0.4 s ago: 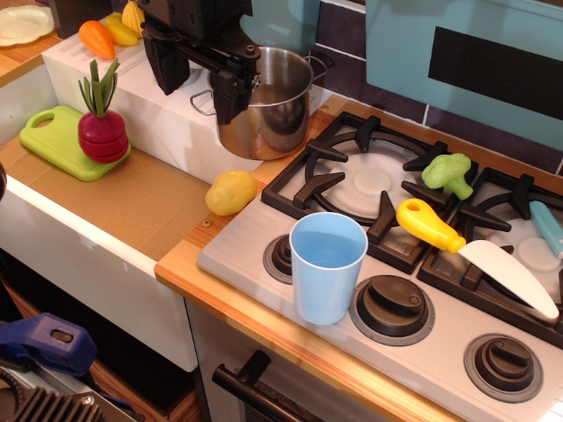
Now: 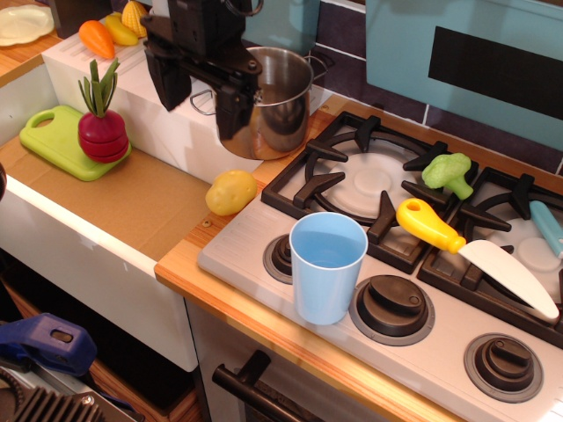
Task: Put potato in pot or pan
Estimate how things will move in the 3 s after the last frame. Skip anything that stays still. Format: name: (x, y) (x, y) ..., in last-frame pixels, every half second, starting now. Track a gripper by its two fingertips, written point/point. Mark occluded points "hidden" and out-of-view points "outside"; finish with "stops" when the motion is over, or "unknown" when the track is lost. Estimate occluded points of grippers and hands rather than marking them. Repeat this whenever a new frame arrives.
yellow potato: (231, 193) (231, 193) (231, 193) (231, 193) (220, 151) (206, 97) (198, 65)
black robot gripper: (169, 110)/(225, 139) (179, 139)/(232, 163) (189, 168)/(238, 188) (199, 196)/(245, 212) (191, 159)/(234, 177) (178, 105)/(218, 126) (170, 72)/(208, 96)

